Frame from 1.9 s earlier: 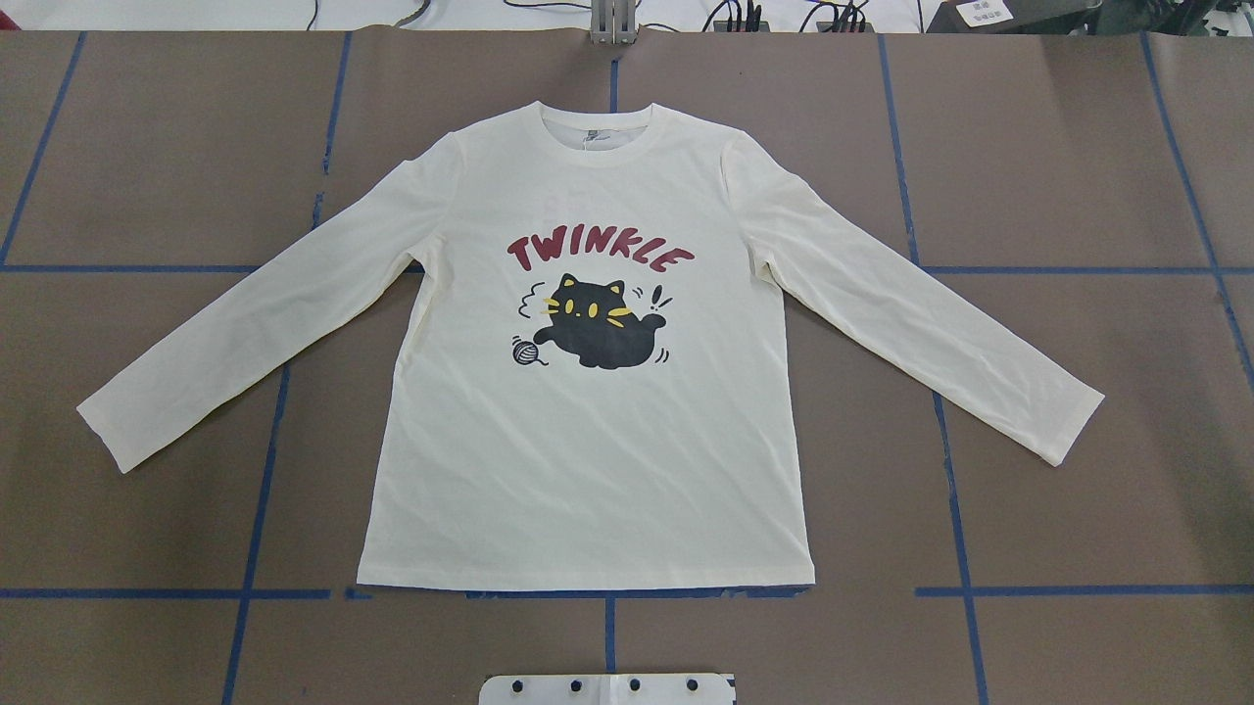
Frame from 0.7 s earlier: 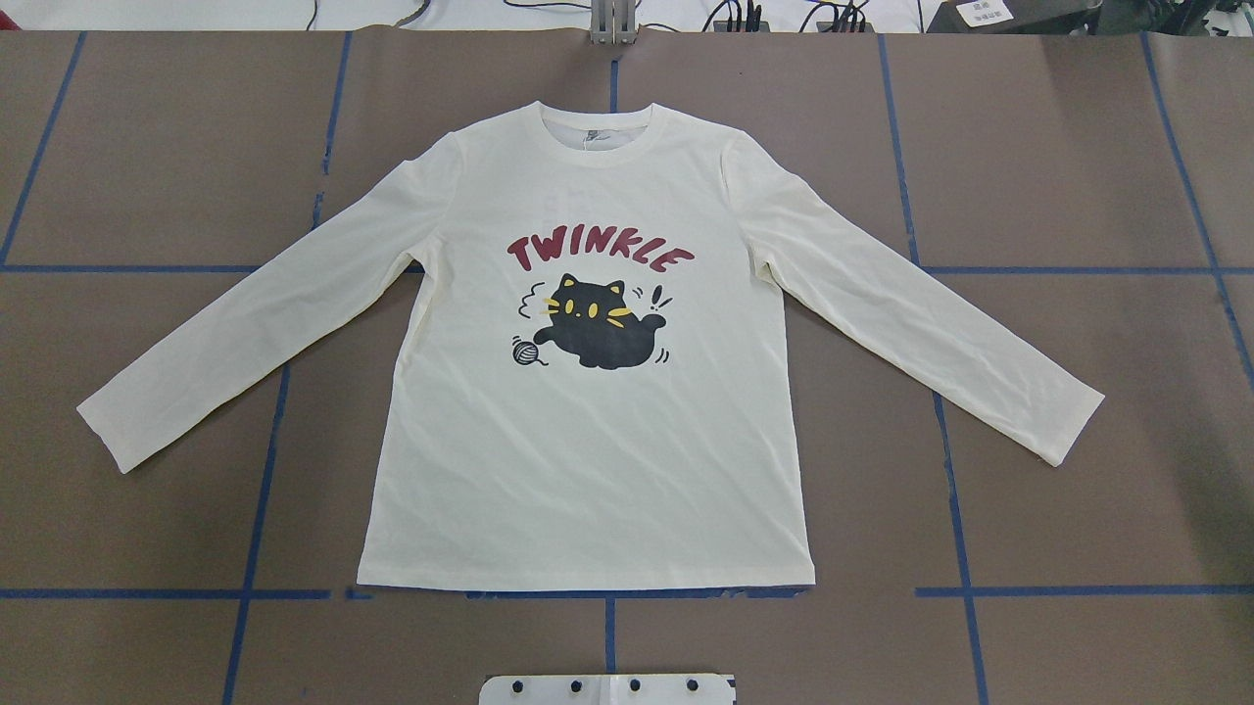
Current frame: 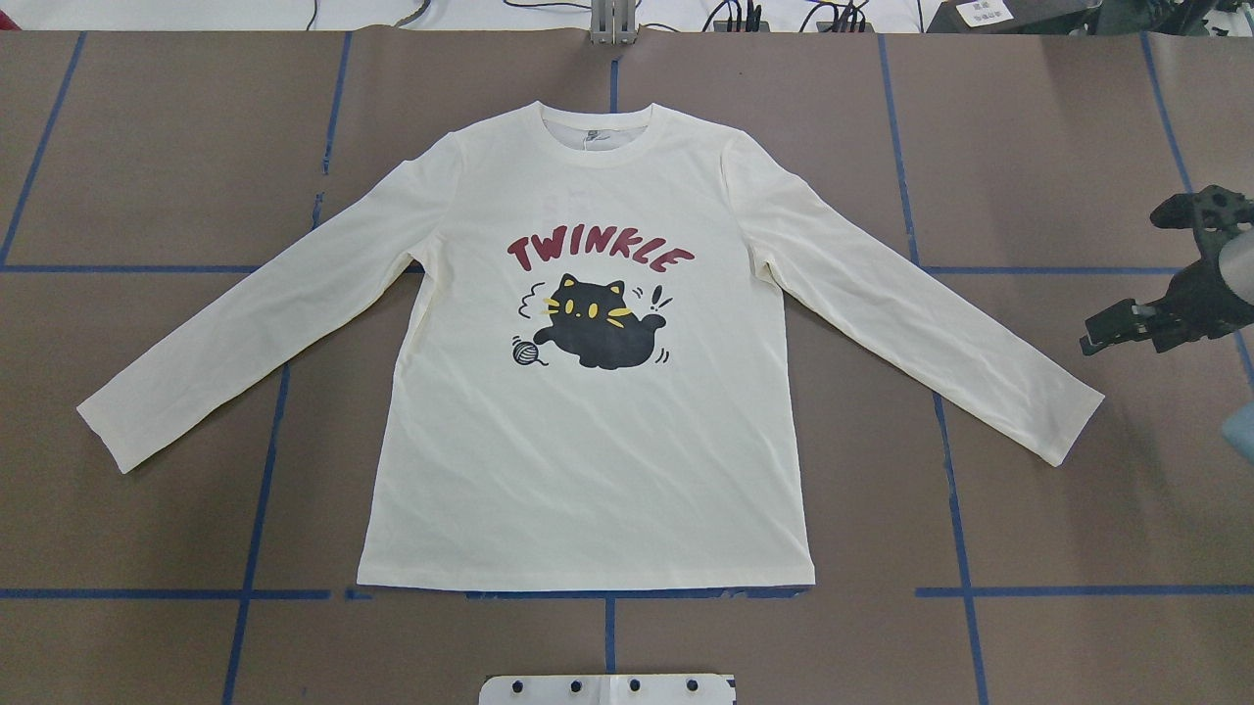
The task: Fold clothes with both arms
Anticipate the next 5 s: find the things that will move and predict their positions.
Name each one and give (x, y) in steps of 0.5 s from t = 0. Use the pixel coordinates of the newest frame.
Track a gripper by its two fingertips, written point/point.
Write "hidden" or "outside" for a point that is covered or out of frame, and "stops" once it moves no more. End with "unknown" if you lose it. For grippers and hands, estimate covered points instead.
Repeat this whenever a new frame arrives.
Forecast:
white long-sleeve cat-print shirt: (588, 349) (588, 349) (588, 349) (587, 349) (583, 349) (564, 347) (555, 347) stops
robot's left gripper: outside outside outside outside outside outside outside outside outside outside (50, 321)/(110, 315)
robot's right gripper: (1093, 348)/(1161, 344) (1068, 378)/(1126, 382) (1084, 392)/(1113, 394) (1089, 398)/(1090, 398) (968, 336)/(969, 336) (734, 224)/(735, 224) (502, 177)/(502, 178) (399, 217)/(399, 218) (382, 229)/(384, 230) (315, 198)/(379, 224) (510, 199)/(585, 236)

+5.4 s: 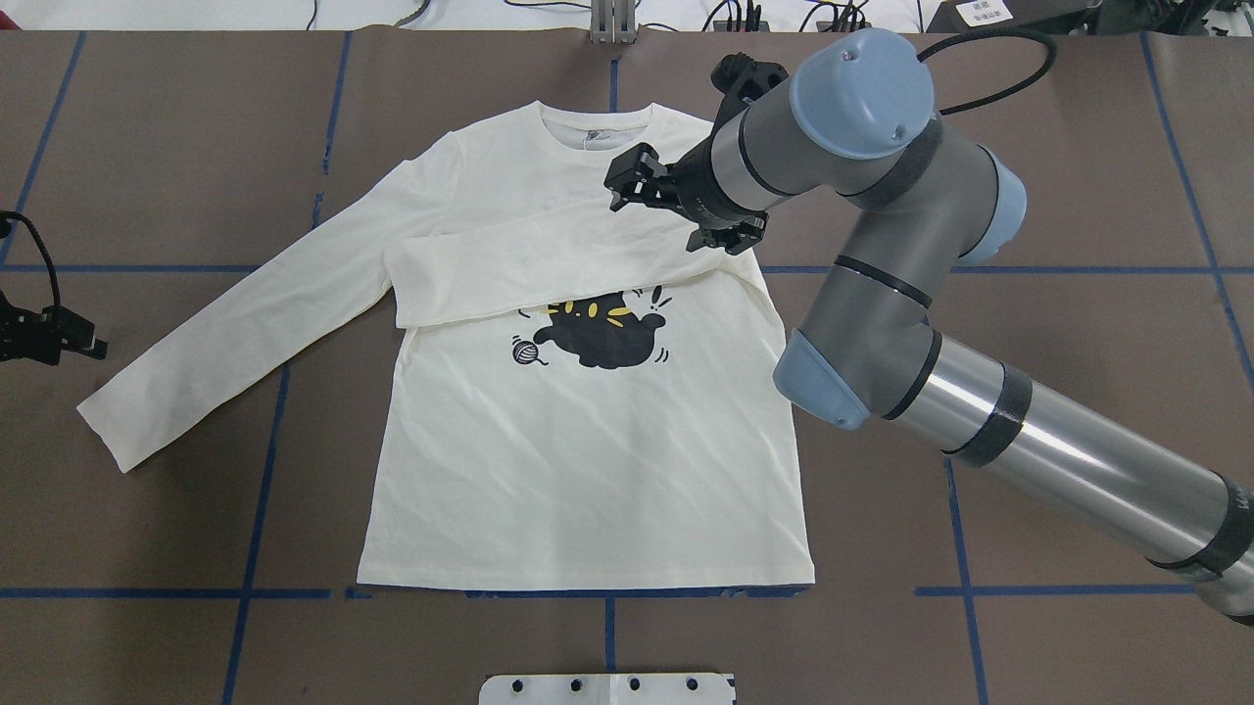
white long-sleeve cat-print shirt: (547, 351) (547, 351) (547, 351) (547, 351) (548, 351) (556, 349) (577, 349) (588, 350) stops
robot's left gripper: (59, 358)/(104, 353) (62, 394)/(103, 389) (66, 405)/(99, 402) (73, 413)/(103, 411) (95, 412)/(97, 412) (207, 372)/(208, 371) (457, 205)/(458, 203) (678, 171)/(680, 170) (749, 206)/(751, 205) (768, 204)/(772, 202) (757, 216)/(801, 194)
robot's right gripper: (616, 205)/(685, 242) (629, 206)/(698, 243) (630, 206)/(699, 243) (633, 209)/(702, 246) (640, 213)/(709, 249) (713, 214)/(781, 250) (902, 212)/(968, 242) (1010, 222)/(1077, 246) (1057, 228)/(1126, 250) (1062, 230)/(1131, 252) (1044, 237)/(1112, 262)

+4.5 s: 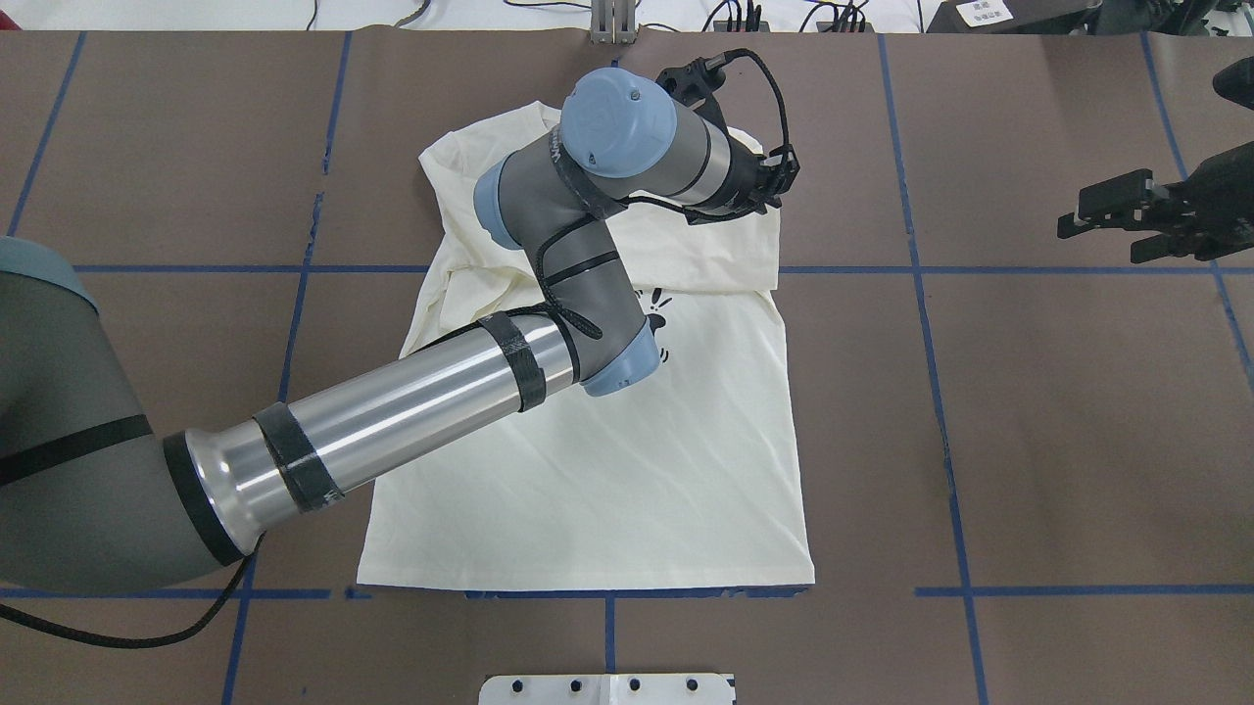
robot's left gripper: (768, 204)/(775, 201) (752, 220)/(798, 197) (631, 266)/(673, 245) (510, 285)/(549, 264) (500, 289)/(539, 267) (500, 289)/(539, 268) (500, 290)/(539, 269) (496, 289)/(534, 267) (397, 395)/(436, 377) (336, 521)/(376, 506) (342, 559)/(378, 545)
robot's right gripper: (1062, 229)/(1131, 252) (1037, 241)/(1105, 267) (871, 363)/(939, 397) (786, 520)/(847, 554) (777, 549)/(829, 579) (780, 559)/(830, 587) (792, 574)/(817, 588) (802, 587)/(803, 588) stops

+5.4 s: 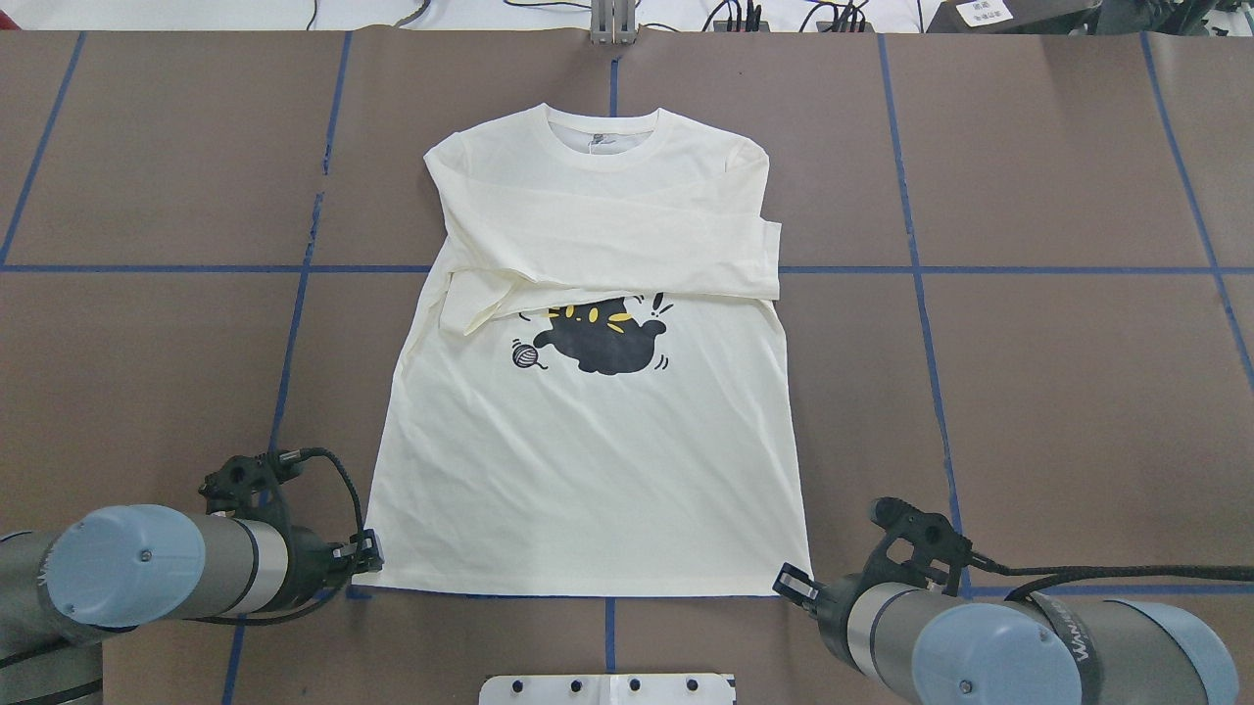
white long-sleeve cat-print shirt: (592, 360) (592, 360) (592, 361) (595, 369) (602, 390) (606, 400) (607, 334) (606, 296) (606, 273) (604, 264) (604, 262)
robot's left gripper: (344, 574)/(379, 561) (346, 577)/(377, 565) (357, 574)/(368, 570) (370, 582)/(371, 582) (380, 613)/(381, 612) (388, 599)/(389, 599) (411, 425)/(412, 425) (420, 282)/(421, 282) (425, 201)/(426, 200) (413, 169)/(413, 168) (414, 168)/(415, 167)
robot's right gripper: (804, 595)/(805, 596) (803, 595)/(804, 596) (803, 595)/(805, 596) (807, 591)/(808, 592) (826, 618)/(828, 619) (832, 582)/(833, 583) (813, 412)/(814, 413) (815, 276)/(817, 276) (804, 199)/(805, 200) (791, 161)/(792, 162) (788, 175)/(789, 176)

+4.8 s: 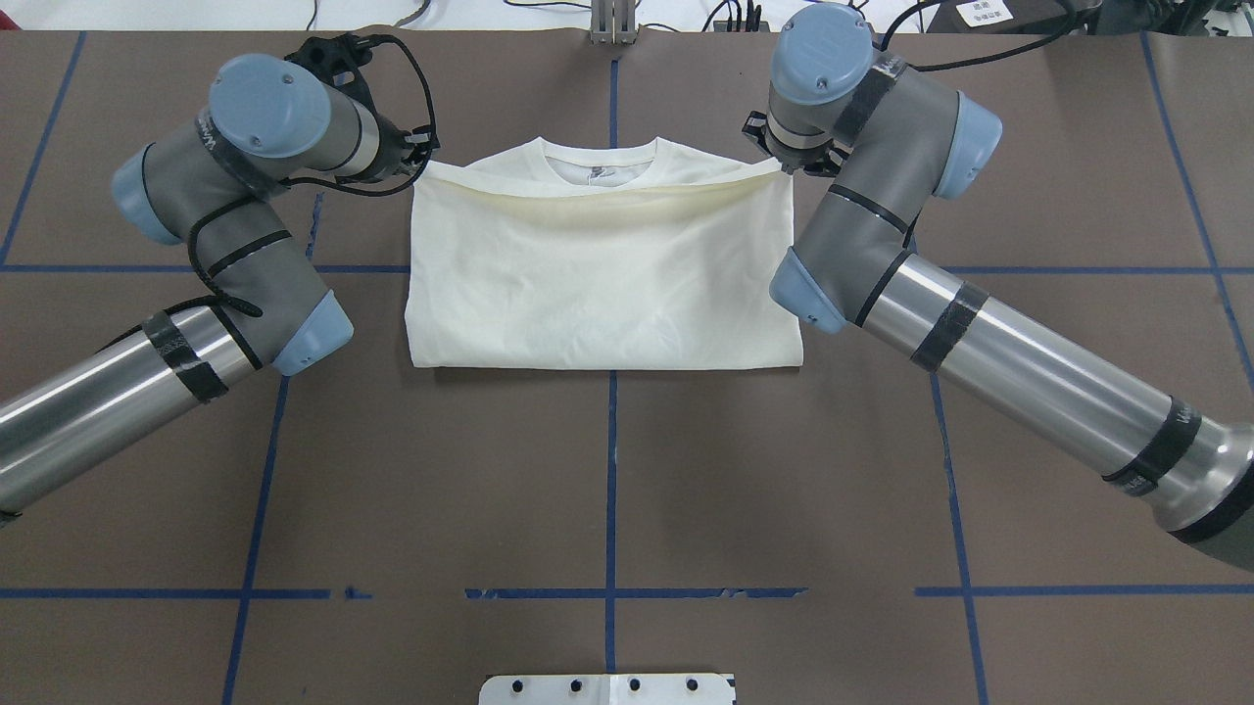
white long-sleeve cat-print shirt: (604, 262) (604, 262) (604, 262) (604, 262) (604, 262) (604, 262) (622, 279) (681, 351) (750, 448) (753, 459) (756, 470)
robot's left gripper: (414, 168)/(414, 167) (415, 165)/(416, 165) (403, 197)/(435, 186) (402, 207)/(439, 191) (400, 210)/(436, 193) (396, 211)/(432, 195) (392, 214)/(428, 198) (401, 209)/(437, 193) (424, 213)/(462, 197) (417, 242)/(470, 207) (479, 374)/(533, 333)
robot's right gripper: (790, 167)/(791, 167) (783, 178)/(786, 180) (778, 232)/(801, 246) (784, 328)/(814, 351) (786, 341)/(817, 364) (795, 349)/(801, 354) (799, 354)/(800, 354) (863, 489)/(864, 489) (893, 662)/(895, 663) (850, 623)/(908, 659) (851, 508)/(922, 564)

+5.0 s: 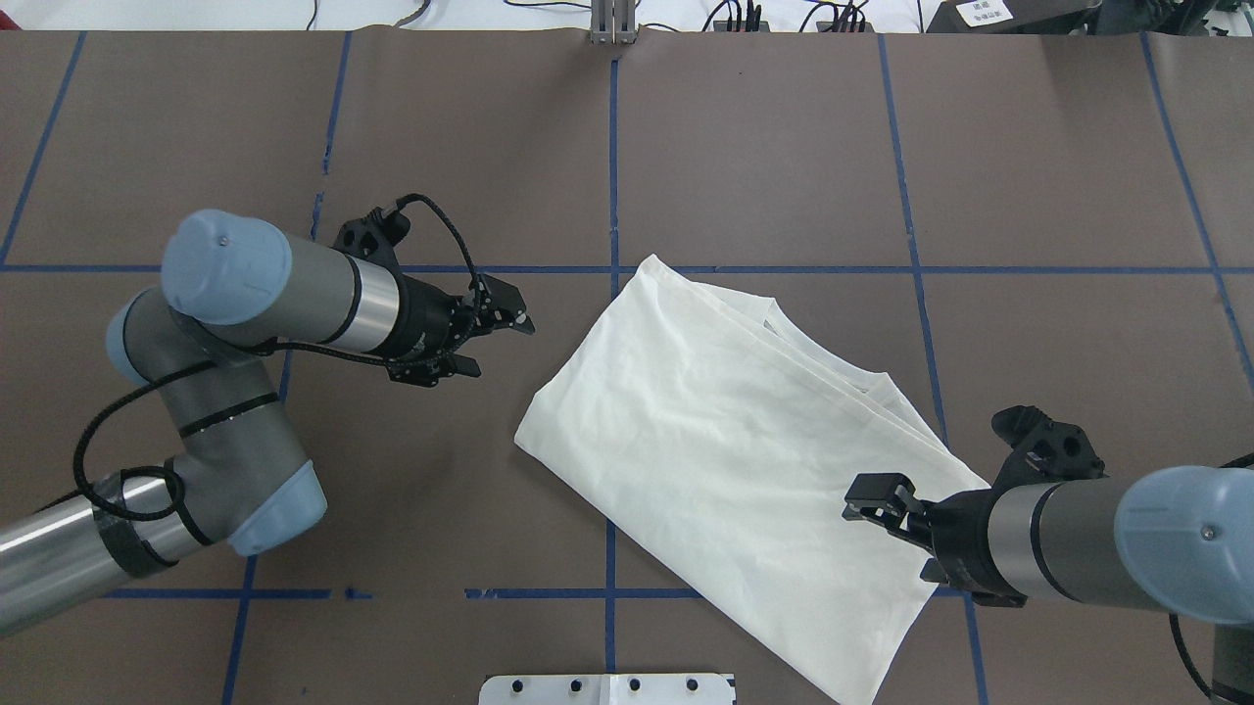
white long-sleeve cat-print shirt: (756, 470) (756, 470) (756, 470) (756, 470) (756, 470) (756, 470) (756, 470) (756, 470) (737, 466) (701, 440) (676, 409)
robot's left gripper: (476, 366)/(530, 324) (509, 438)/(556, 406) (520, 453)/(554, 431) (528, 442)/(537, 436) (509, 414)/(509, 414) (505, 428)/(545, 404) (507, 453)/(558, 421) (521, 461)/(556, 441) (526, 440)/(527, 439) (486, 362)/(487, 361) (500, 241)/(501, 240)
robot's right gripper: (849, 515)/(921, 570) (840, 477)/(907, 532) (840, 472)/(906, 527) (840, 471)/(906, 526) (840, 471)/(906, 526) (840, 471)/(906, 526) (840, 471)/(906, 526) (840, 471)/(906, 525) (840, 471)/(906, 525) (840, 468)/(905, 522) (821, 453)/(885, 509)

